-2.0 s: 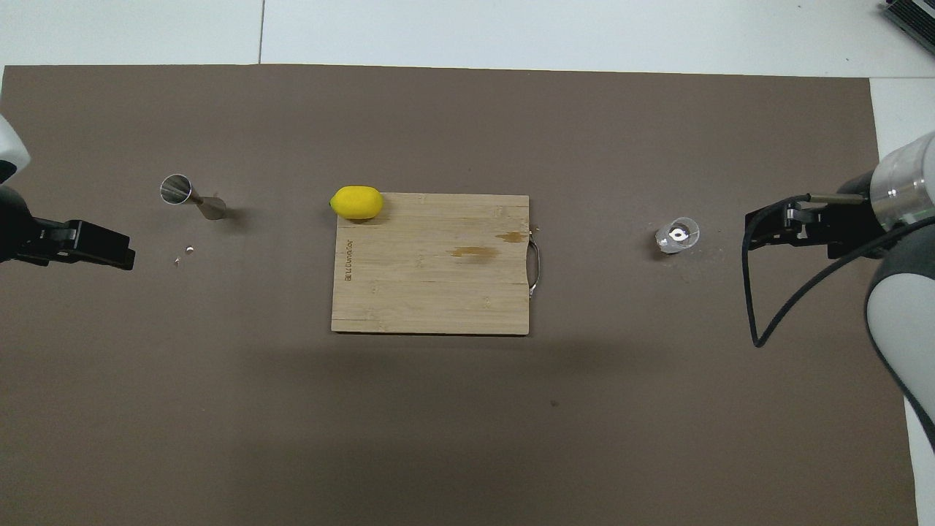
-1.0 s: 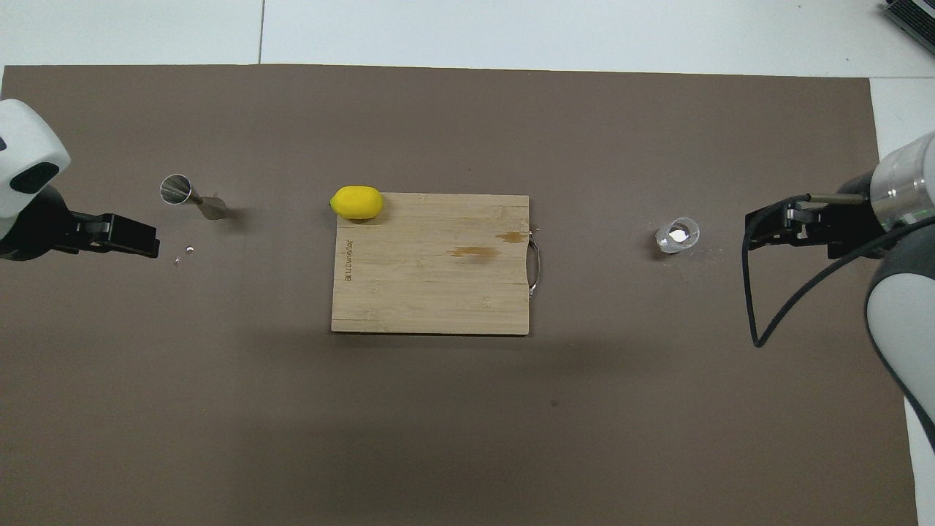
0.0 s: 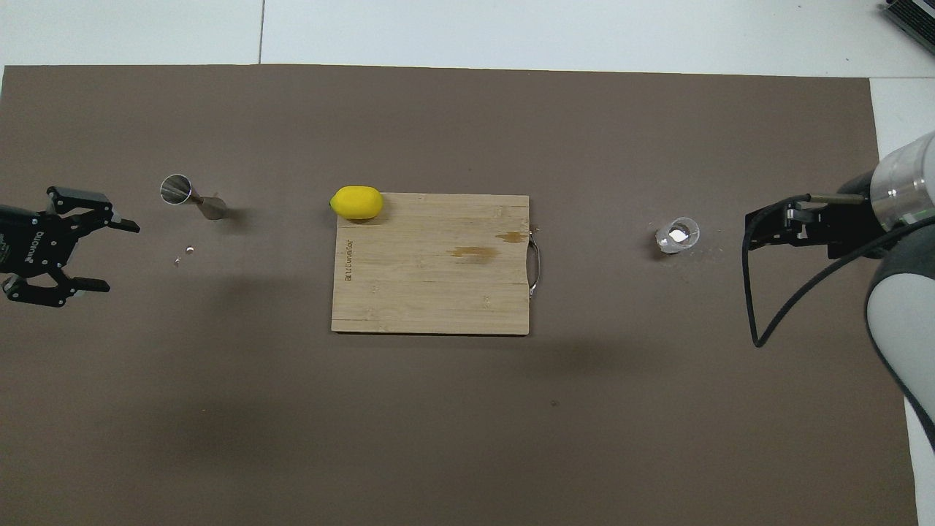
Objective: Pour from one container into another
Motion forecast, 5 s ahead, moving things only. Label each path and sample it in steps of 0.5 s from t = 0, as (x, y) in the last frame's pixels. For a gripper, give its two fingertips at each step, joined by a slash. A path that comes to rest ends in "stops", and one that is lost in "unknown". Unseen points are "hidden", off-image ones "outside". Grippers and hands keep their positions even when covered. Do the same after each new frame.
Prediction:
metal jigger: (193, 197) (193, 197) (193, 197) (193, 197) (193, 197) (193, 197) (193, 197) (196, 196) (247, 179) (355, 189) (440, 210)
robot's left gripper: (134, 228)/(106, 283) (128, 193)/(147, 252) (138, 191)/(168, 237) (140, 179)/(175, 217) (153, 175)/(191, 211) (158, 176)/(194, 207) (167, 178)/(191, 200) (172, 179)/(192, 197) (217, 150)/(234, 176) (343, 166)/(357, 194) (433, 195)/(450, 221)
robot's right gripper: (829, 249)/(751, 241) (829, 249)/(751, 241) (829, 249)/(751, 241) (829, 249)/(751, 241) (829, 249)/(751, 241) (829, 249)/(751, 241) (829, 249)/(751, 241) (829, 249)/(751, 241) (829, 249)/(751, 241) (832, 249)/(754, 241) (853, 249)/(775, 237)

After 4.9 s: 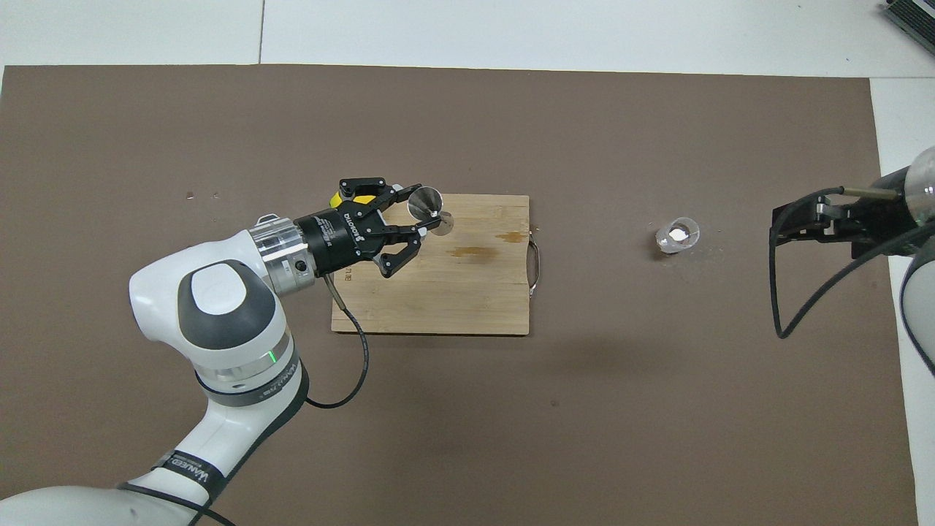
metal jigger: (431, 209) (467, 212) (488, 217) (490, 222) stops
robot's left gripper: (420, 188)/(437, 215) (471, 198)/(488, 223) (483, 198)/(500, 223) (483, 201)/(499, 225) (479, 200)/(499, 230) (475, 185)/(504, 234) (453, 153)/(479, 214) (333, 96)/(354, 162) (253, 119)/(236, 180) (208, 190)/(154, 228) (189, 246)/(120, 258)
robot's right gripper: (854, 249)/(776, 237) (853, 250)/(775, 238) (841, 239)/(774, 226) (815, 217)/(758, 186) (767, 212)/(729, 168) (751, 216)/(730, 163) (721, 231)/(710, 180) (709, 241)/(702, 193) (686, 261)/(677, 213) (679, 260)/(671, 214) (674, 247)/(669, 222)

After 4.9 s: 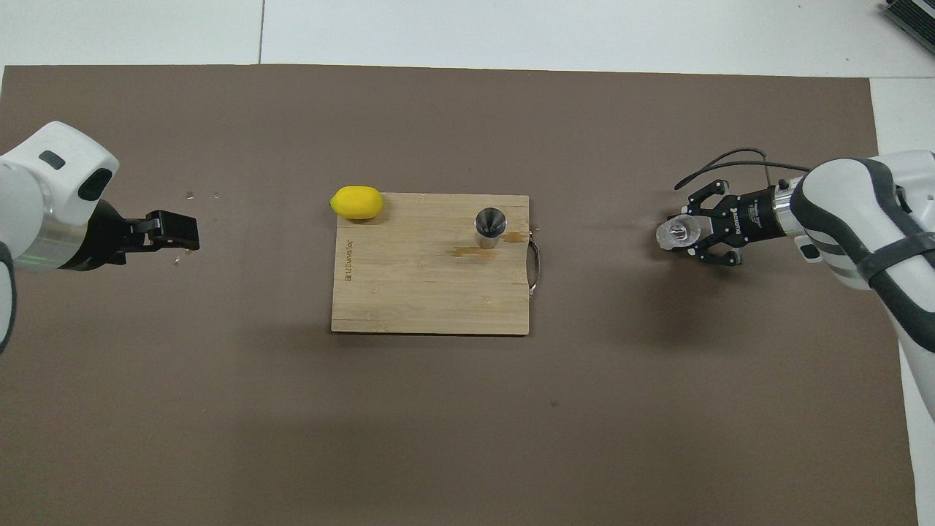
small clear glass: (678, 232) (660, 215) (621, 202) (576, 194) (533, 197) (516, 205) (517, 213) hidden hidden hidden hidden
robot's left gripper: (193, 240)/(125, 254) (157, 282)/(80, 282) (125, 289)/(42, 288) (123, 290)/(41, 288) (120, 290)/(38, 288) stops
robot's right gripper: (673, 249)/(669, 223) (656, 232)/(653, 205) (620, 218)/(619, 190) (577, 213)/(577, 184) (537, 216)/(537, 186) (531, 219)/(524, 190) (538, 217)/(529, 187) (534, 215)/(523, 186) (531, 214)/(519, 185) (534, 216)/(521, 187) (528, 226)/(518, 197)

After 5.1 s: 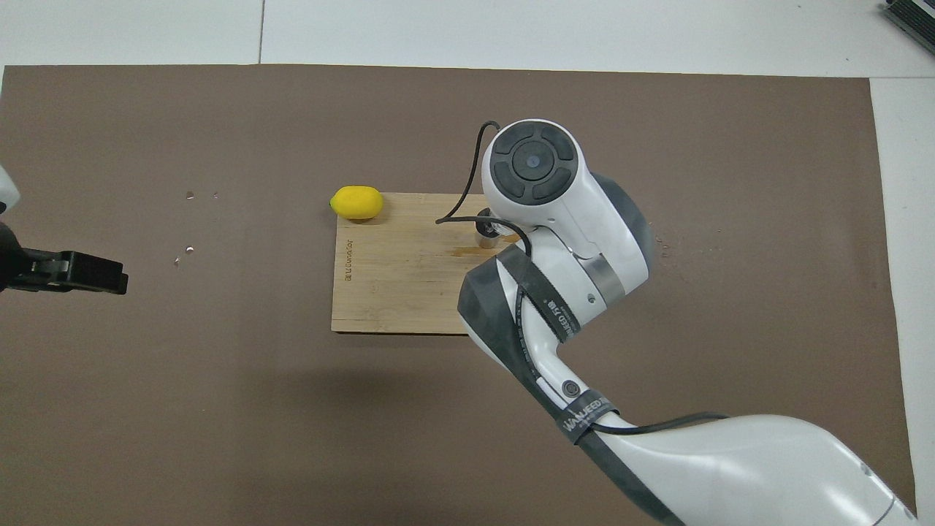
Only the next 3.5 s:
small clear glass: hidden hidden (649, 200) (682, 228) (686, 238) stops
robot's right gripper: (528, 227)/(519, 198) (559, 218)/(553, 189) (640, 218)/(637, 191) (677, 245)/(677, 220) (695, 255)/(694, 207) (744, 272)/(716, 225) (767, 264)/(715, 247) (789, 250)/(721, 248)

